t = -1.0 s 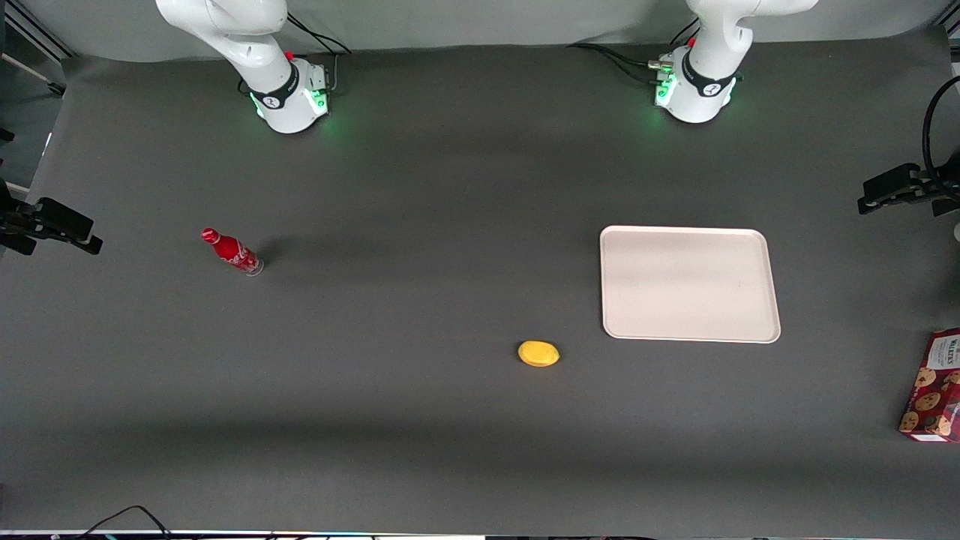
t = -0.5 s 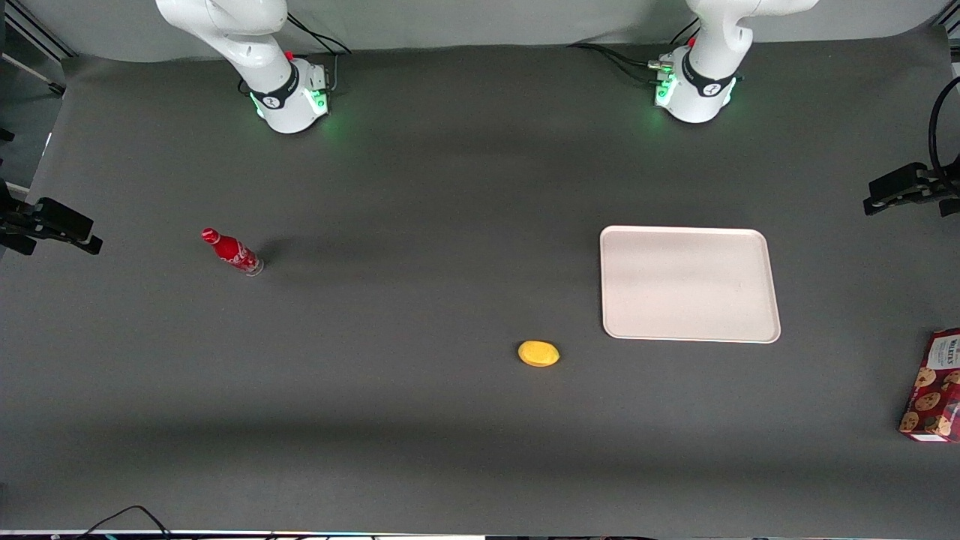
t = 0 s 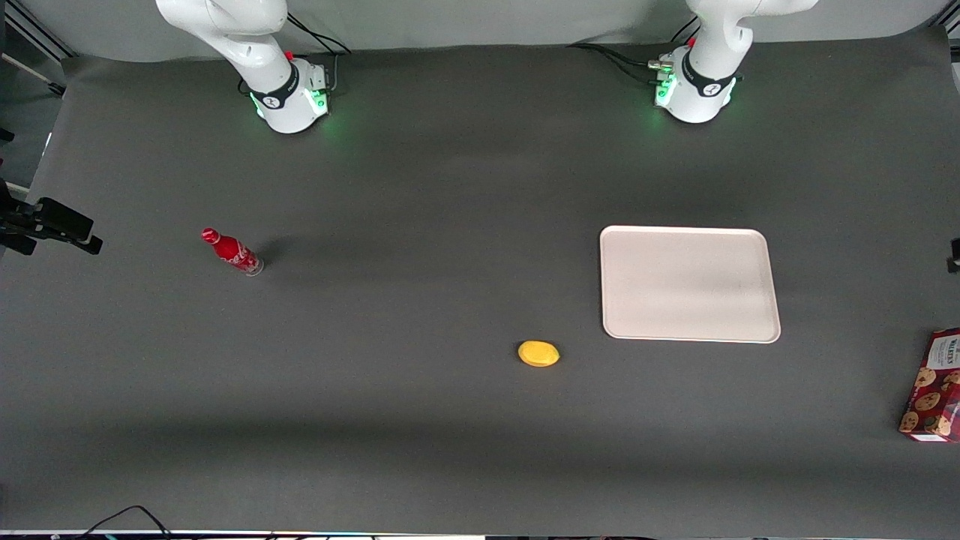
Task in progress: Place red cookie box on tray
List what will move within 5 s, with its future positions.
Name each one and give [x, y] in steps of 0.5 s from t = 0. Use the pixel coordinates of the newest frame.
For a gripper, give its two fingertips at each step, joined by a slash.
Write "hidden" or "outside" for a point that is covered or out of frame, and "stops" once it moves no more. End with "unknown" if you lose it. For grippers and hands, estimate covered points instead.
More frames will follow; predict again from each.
red cookie box: [938, 386] [938, 386] [938, 386] [938, 386] [935, 384] [953, 364] [958, 268] [924, 211] [869, 204] [826, 234] [783, 264]
right gripper: [950, 266]/[954, 246] outside [941, 358]/[951, 350] [922, 360]/[942, 368] [925, 366]/[943, 370] outside outside outside [864, 209]/[872, 199] [817, 235]/[827, 228] [770, 260]/[781, 256]

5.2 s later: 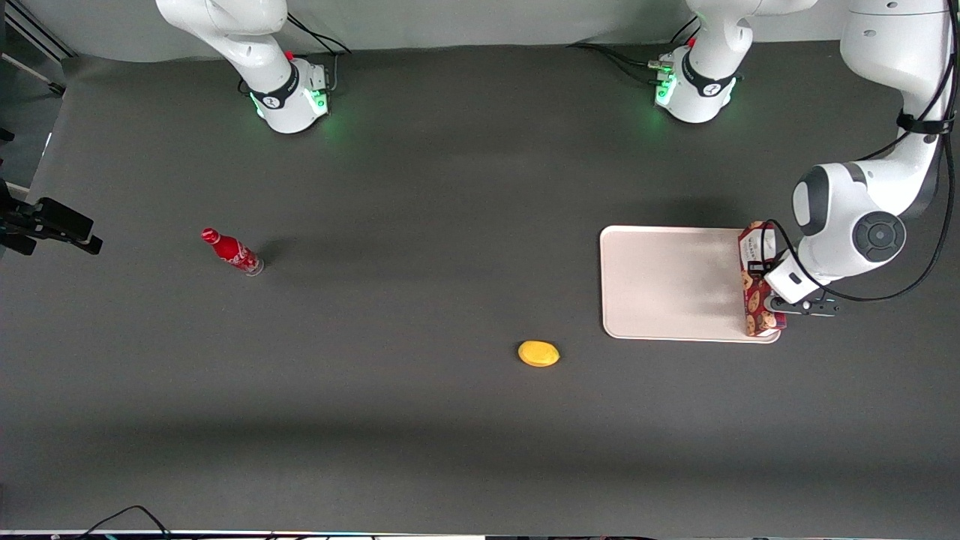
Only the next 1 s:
right gripper: [747, 273]/[759, 270] [816, 237]/[823, 226] [869, 210]/[873, 192]

